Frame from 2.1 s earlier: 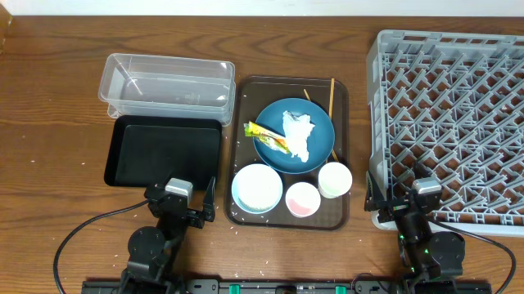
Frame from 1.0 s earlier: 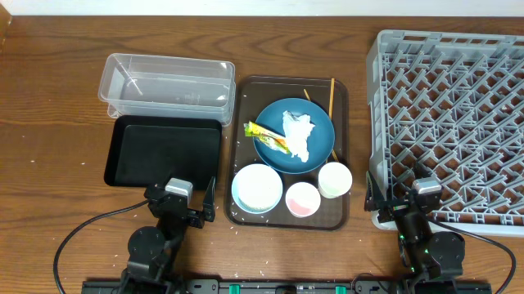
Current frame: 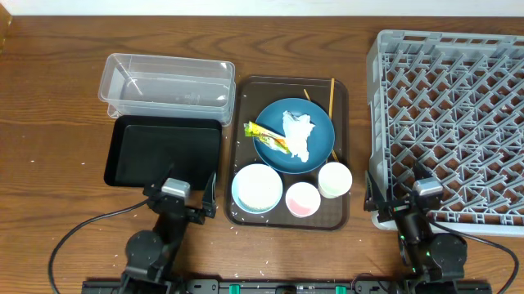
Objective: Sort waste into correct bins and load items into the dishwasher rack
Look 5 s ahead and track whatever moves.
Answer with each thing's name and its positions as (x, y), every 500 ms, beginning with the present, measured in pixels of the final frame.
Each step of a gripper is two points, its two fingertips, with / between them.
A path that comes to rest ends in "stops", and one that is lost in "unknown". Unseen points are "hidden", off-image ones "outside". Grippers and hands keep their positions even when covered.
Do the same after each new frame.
pink cup: (302, 199) (302, 199) (302, 199) (302, 199) (303, 200) (296, 180) (284, 152) (274, 127) (273, 126) (326, 133) (424, 155)
robot's left gripper: (174, 163)/(213, 173) (168, 145)/(211, 156) (212, 127)/(247, 140) (268, 181)/(296, 197) (283, 188)/(301, 200) (287, 192)/(288, 192) (248, 115)/(248, 115) (254, 122)/(254, 122) (260, 126)/(260, 126) (254, 120)/(262, 120) (245, 121)/(259, 119)
robot's right gripper: (367, 171)/(409, 161) (371, 165)/(412, 160) (366, 134)/(409, 131) (369, 130)/(412, 131) (371, 130)/(415, 134) (372, 130)/(415, 134) (338, 126)/(369, 110) (286, 154)/(295, 114) (278, 148)/(283, 120) (328, 130)/(344, 118) (424, 164)/(450, 176)

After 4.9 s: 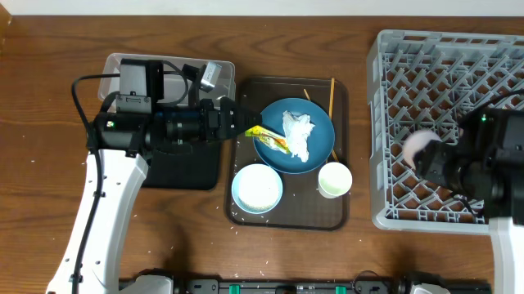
pink cup: (423, 150) (431, 175) (426, 176) stops
pale green cup: (335, 180) (335, 180) (335, 180) (335, 180) (335, 180) (337, 181) (316, 152) (286, 111) (288, 119) (290, 113) (294, 125)
robot's left gripper: (245, 121)/(260, 119) (244, 122)/(259, 119) (256, 137)/(277, 138) (304, 156)/(329, 171) (322, 175)/(328, 179) (321, 182)/(322, 183) (305, 138)/(306, 138) (271, 114)/(272, 114) (277, 120)/(277, 120) stops
robot's right gripper: (420, 159)/(445, 170) (420, 164)/(457, 182) (407, 125)/(442, 141) (405, 125)/(441, 137) (404, 129)/(439, 142) (403, 130)/(438, 143) (395, 133)/(430, 139) (320, 148)/(338, 107) (284, 144)/(291, 114) (290, 142)/(299, 112) (290, 145)/(300, 114)

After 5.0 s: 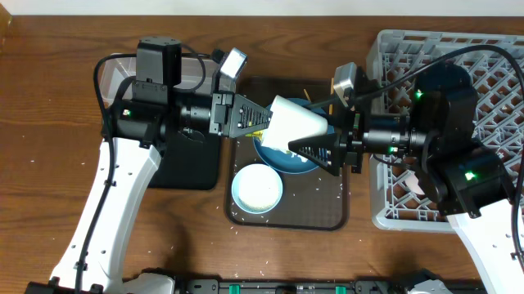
pale green cup: (294, 125) (322, 123) (435, 129) (484, 169) (479, 172) (475, 176) stops
light blue bowl: (257, 189) (257, 189) (257, 189) (257, 189) (257, 189) (257, 189) (257, 188) (258, 183) (259, 178) (255, 174) (235, 168)
dark blue plate: (294, 136) (294, 136) (294, 136) (294, 136) (294, 136) (294, 136) (295, 135) (301, 128) (305, 123) stops
crumpled white napkin: (296, 136) (296, 136) (296, 136) (296, 136) (296, 136) (296, 136) (297, 135) (303, 129) (306, 125) stops
yellow snack wrapper: (267, 137) (267, 137) (267, 137) (267, 137) (267, 137) (267, 137) (268, 137) (274, 131) (278, 128) stops
wooden chopstick: (329, 121) (329, 121) (329, 121) (329, 121) (329, 121) (329, 121) (330, 121) (337, 120) (341, 119) stops
wooden chopstick: (323, 129) (323, 129) (323, 129) (323, 129) (323, 129) (323, 129) (324, 129) (332, 129) (337, 129) stops
white rice: (258, 188) (258, 188) (258, 188) (258, 188) (258, 188) (258, 188) (258, 187) (259, 182) (260, 178) (256, 174) (236, 168)
robot's left gripper: (278, 120)/(278, 120) (277, 118)/(278, 121) (277, 117)/(279, 120) (277, 117)/(279, 120) (275, 117)/(280, 119) (259, 155)/(281, 161) (272, 182)/(288, 190) (282, 187)/(288, 190) (288, 185)/(289, 185) (281, 180)/(282, 181) (262, 170)/(263, 170)
robot's right gripper: (290, 145)/(300, 114) (305, 134)/(316, 112) (451, 141)/(476, 156) (475, 161)/(494, 183) (461, 135)/(483, 166) (407, 117)/(440, 129) (414, 119)/(450, 136) stops

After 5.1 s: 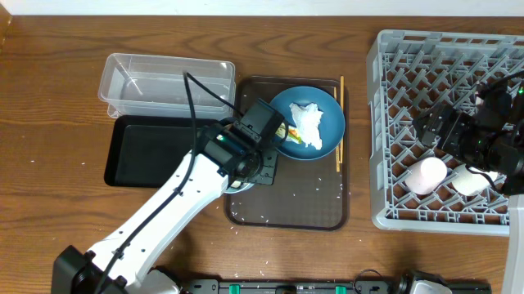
light blue bowl: (232, 167) (219, 164) (198, 157) (183, 148) (186, 140) (188, 138) (188, 137) (188, 136) (214, 151) (258, 175) (277, 184)
white rice: (233, 167) (220, 164) (198, 158) (179, 152) (174, 156) (173, 159) (172, 162) stops
robot's left gripper: (260, 169)/(261, 169) (248, 165)/(249, 165) (219, 153)/(220, 153) (200, 137)/(201, 137) (190, 126)/(191, 125) (172, 137)/(172, 137) (176, 137)/(176, 137) (187, 134)/(187, 134) (238, 154)/(238, 154) (286, 182)/(287, 183) (289, 166)/(312, 173)

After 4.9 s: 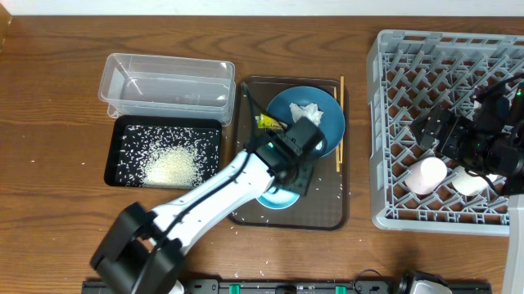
crumpled white napkin: (306, 125) (306, 125) (306, 125) (310, 109) hidden (193, 92) (183, 93) stops
yellow snack wrapper: (278, 128) hidden hidden (290, 127) (290, 127) (290, 127) (289, 127) (275, 122) (212, 98) (204, 90) (206, 89)
robot's left gripper: (285, 175)/(306, 182) (295, 112)/(319, 123) (300, 121)/(320, 131) (311, 123)/(312, 124) (222, 59)/(226, 59) (229, 74)/(252, 76) (281, 122)/(299, 130) (290, 111)/(291, 111) (196, 70)/(211, 69) (192, 68)/(219, 67) (160, 106)/(200, 114)
robot's right gripper: (413, 125)/(450, 144) (413, 125)/(450, 144) (413, 126)/(450, 145) (412, 127)/(449, 146) (412, 126)/(450, 145) (412, 128)/(449, 147) (412, 128)/(449, 147) (412, 128)/(449, 148) (412, 129)/(449, 148) (414, 130)/(449, 147) (397, 133)/(440, 135)

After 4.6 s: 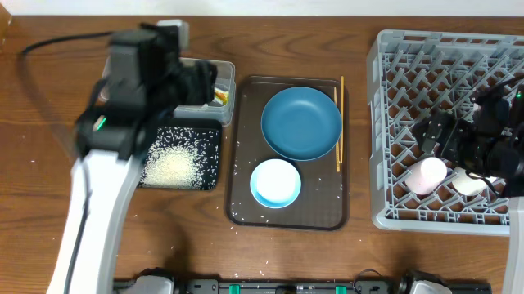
robot's left gripper: (185, 69)/(214, 69) (157, 107)/(200, 117) (155, 107)/(202, 118) (150, 130)/(197, 141) (148, 157)/(193, 165) (162, 168)/(202, 175) (167, 171)/(205, 178) stops
robot's right gripper: (414, 128)/(450, 145) (395, 135)/(439, 136) (393, 138)/(438, 140) (393, 138)/(437, 140) (393, 138)/(437, 140) (393, 138)/(437, 140) (393, 138)/(437, 140) (393, 119)/(436, 121) (283, 154)/(324, 140) (286, 166)/(311, 165) (295, 185)/(295, 185)

